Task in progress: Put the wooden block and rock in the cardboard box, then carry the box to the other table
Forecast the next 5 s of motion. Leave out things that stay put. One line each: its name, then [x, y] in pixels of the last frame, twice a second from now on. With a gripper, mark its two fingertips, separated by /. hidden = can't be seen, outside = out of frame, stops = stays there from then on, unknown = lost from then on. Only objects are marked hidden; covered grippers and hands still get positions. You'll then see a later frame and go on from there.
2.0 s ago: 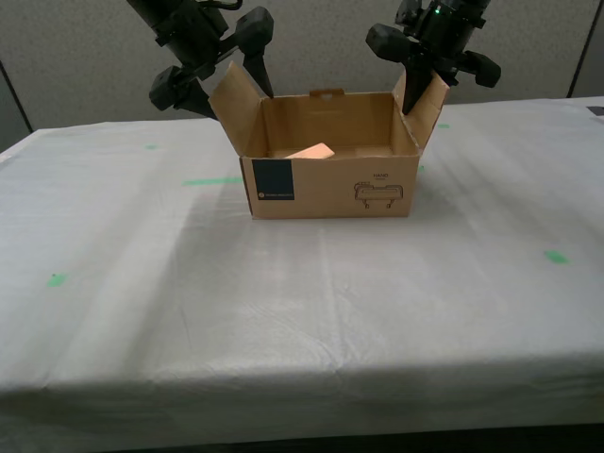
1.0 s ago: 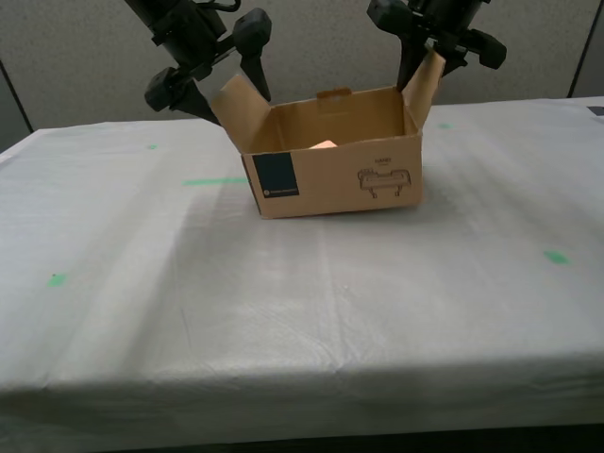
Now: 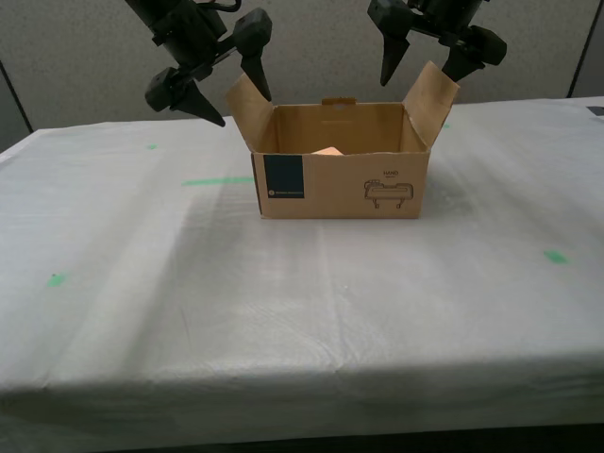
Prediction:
left gripper: [224, 126]/[270, 101] [220, 108]/[266, 82] [169, 30]/[225, 0] outside outside [129, 71]/[191, 36] stops
right gripper: [383, 86]/[433, 92] [385, 62]/[435, 72] [413, 0]/[467, 7] outside outside [510, 25]/[575, 47] stops

